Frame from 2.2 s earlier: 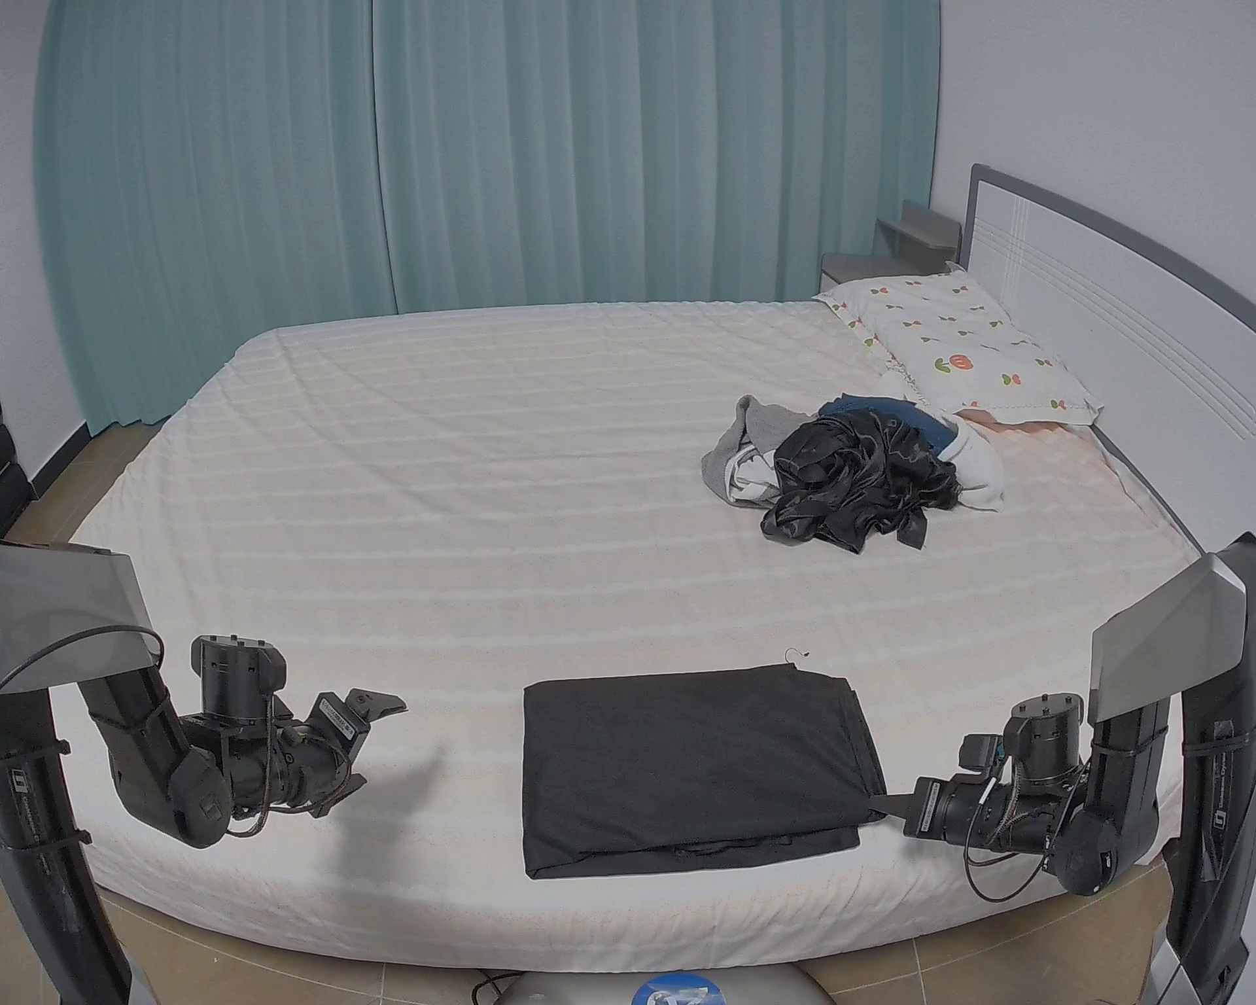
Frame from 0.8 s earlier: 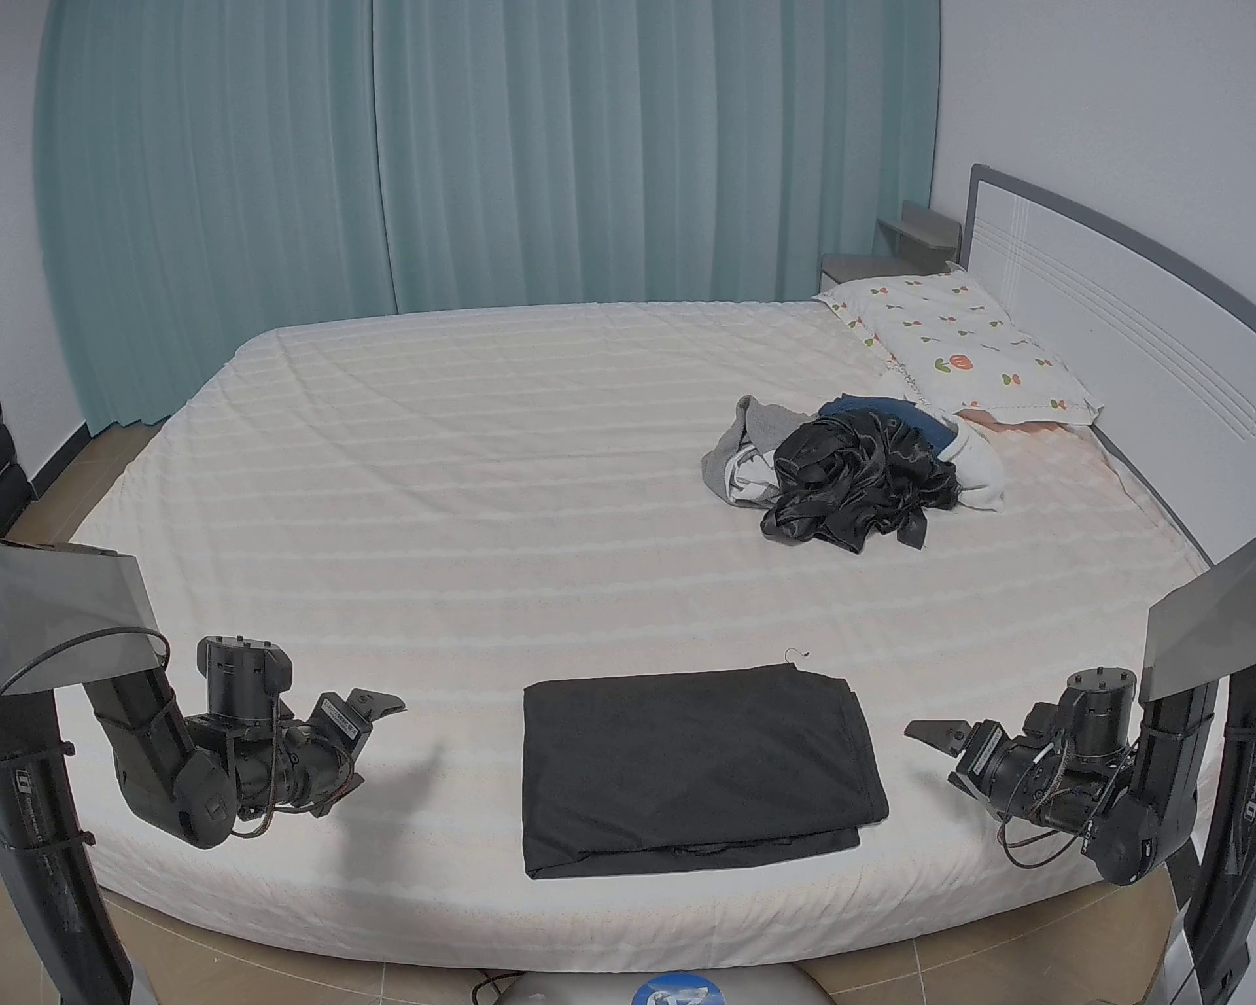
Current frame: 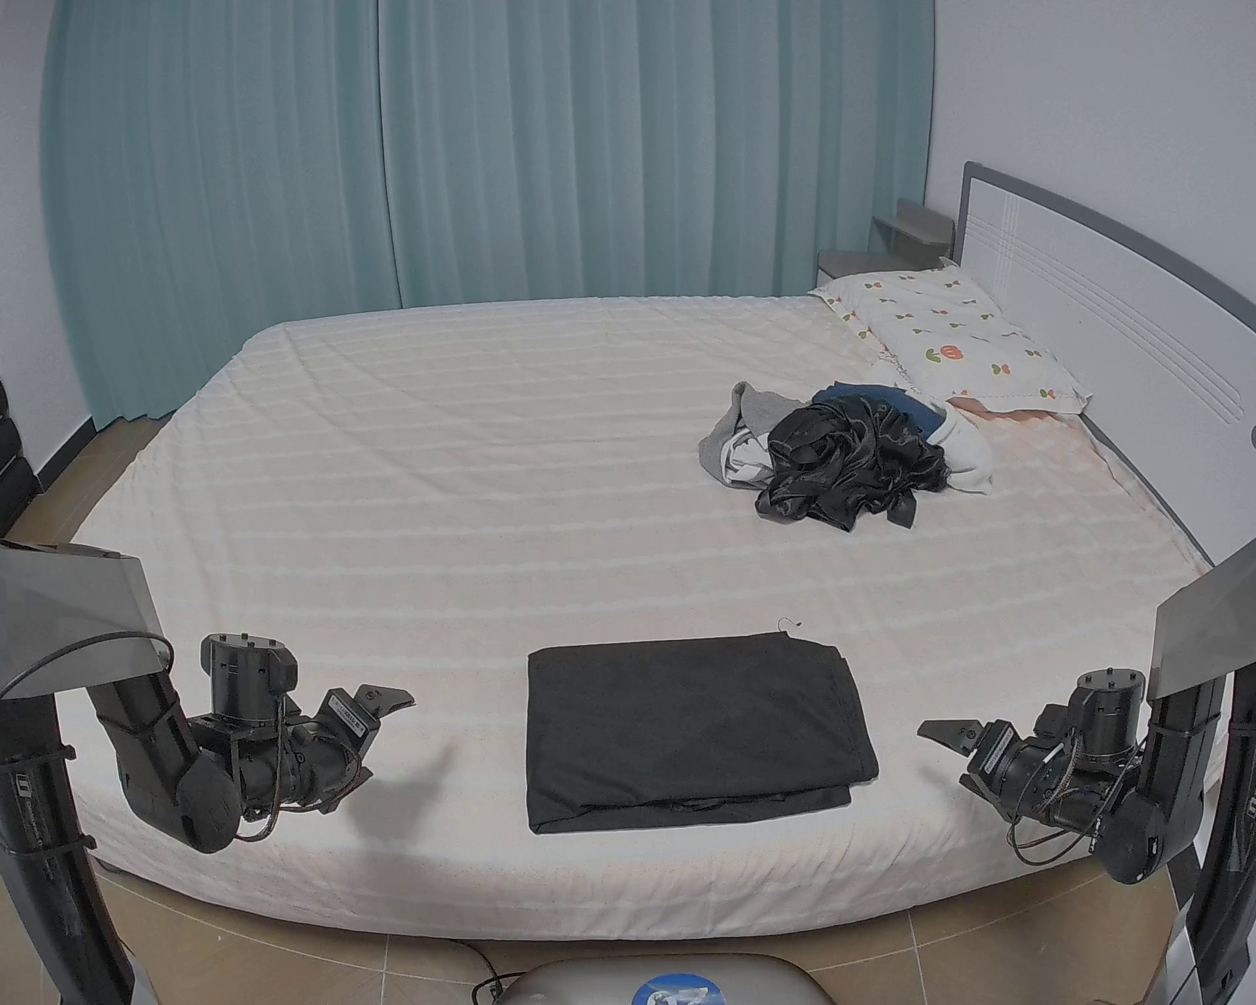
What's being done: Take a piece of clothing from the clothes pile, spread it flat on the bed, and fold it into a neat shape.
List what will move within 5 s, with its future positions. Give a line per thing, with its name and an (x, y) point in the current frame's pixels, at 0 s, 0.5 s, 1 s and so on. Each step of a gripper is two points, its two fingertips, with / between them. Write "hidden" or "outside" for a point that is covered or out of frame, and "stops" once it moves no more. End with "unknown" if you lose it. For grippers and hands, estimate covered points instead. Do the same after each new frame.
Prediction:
folded black garment: (697, 730) (703, 722) (628, 724) (584, 733) (575, 734) (575, 734) (574, 734) (570, 734) (567, 735) (573, 740) (575, 747)
robot's left gripper: (370, 768)/(411, 698) (379, 762)/(420, 692) (382, 754)/(423, 683) (381, 703)/(433, 644) (394, 721)/(457, 680) (408, 731)/(454, 701) (426, 724)/(430, 721) (416, 724)/(420, 721) stops
robot's right gripper: (926, 722)/(966, 772) (925, 730)/(963, 782) (923, 731)/(962, 783) (919, 739)/(958, 790) stops

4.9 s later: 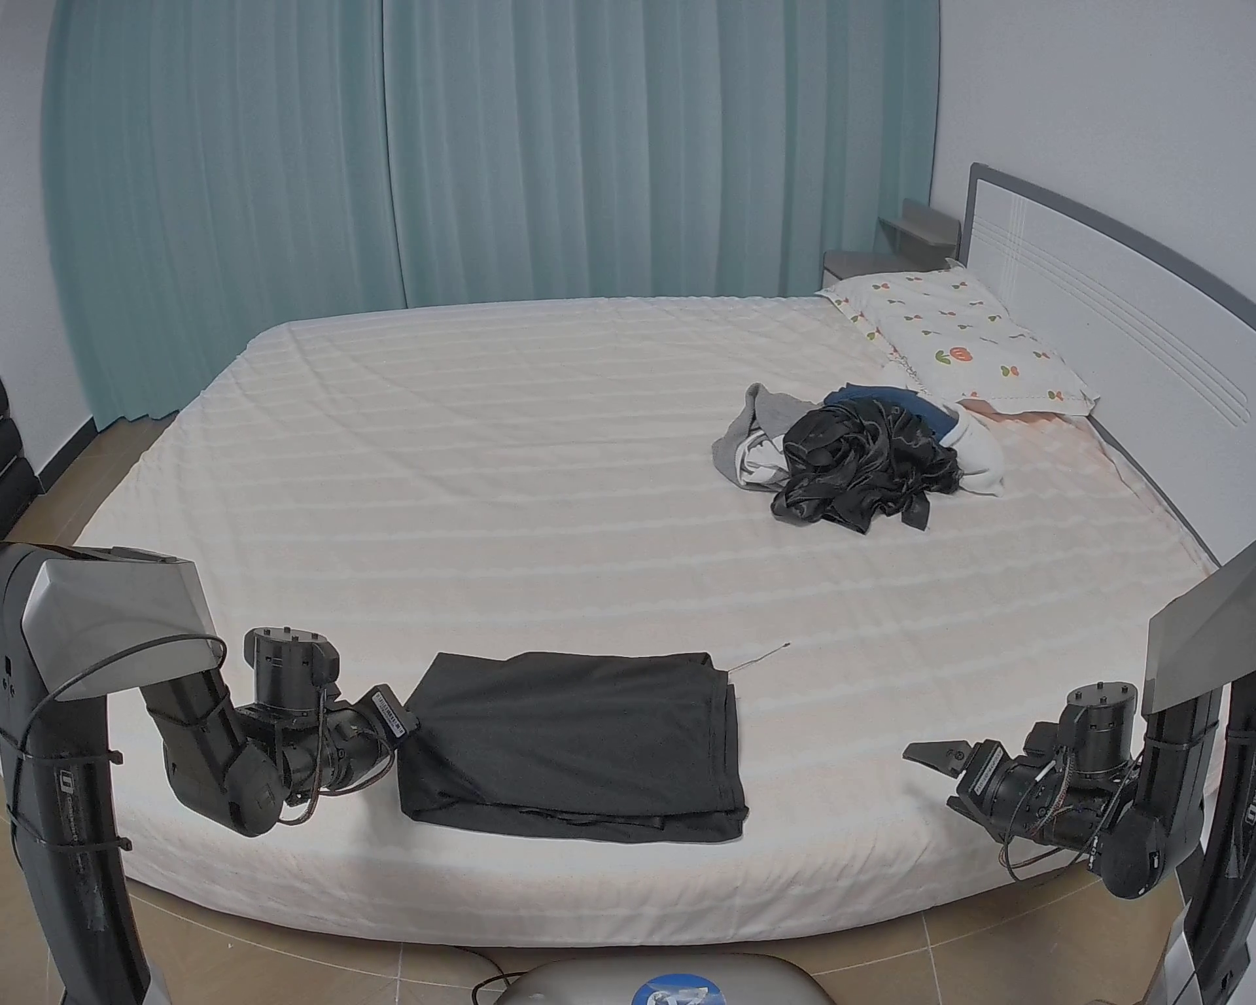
robot's left gripper: (408, 720)/(411, 717) (406, 726)/(410, 723) (401, 735)/(404, 732) (401, 742)/(404, 740) (406, 755)/(410, 753) (406, 755)/(411, 751) (376, 747)/(436, 700) (401, 697)/(454, 646) (425, 679)/(428, 677) (412, 674)/(415, 671) (373, 694)/(425, 640)

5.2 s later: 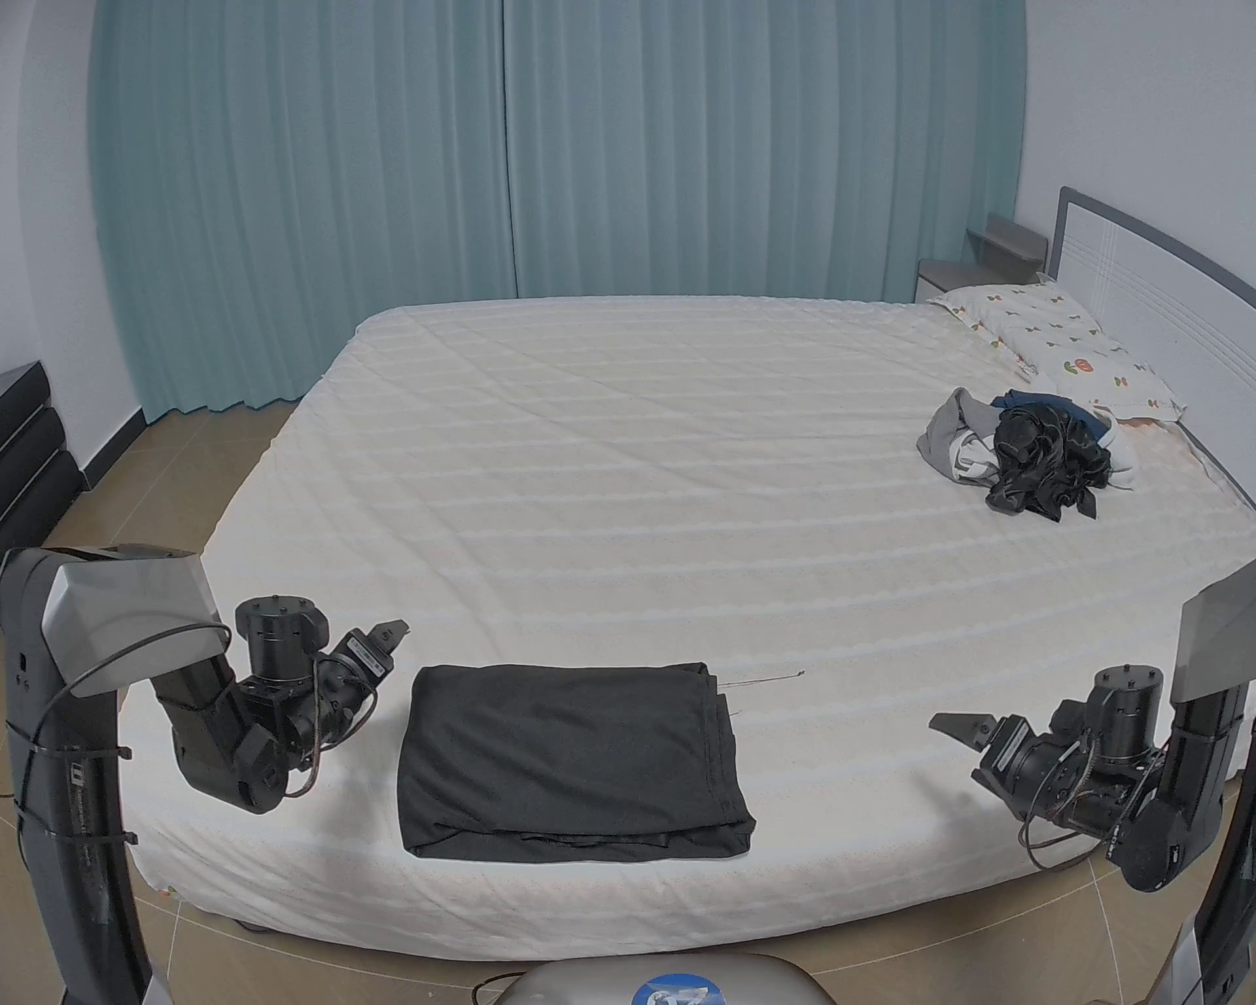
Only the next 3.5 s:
robot's left gripper: (350, 678)/(399, 620) (255, 619)/(310, 557) (164, 635)/(217, 583) (110, 735)/(160, 716) (76, 818)/(148, 853) (50, 824)/(131, 867) (90, 841)/(182, 923) (61, 829)/(146, 884)
robot's right gripper: (946, 704)/(983, 757) (1025, 622)/(1057, 674) (1095, 643)/(1134, 668) (1128, 788)/(1172, 766) (1143, 881)/(1196, 826) (1174, 856)/(1236, 804) (1186, 841)/(1252, 785) (1181, 843)/(1246, 803)

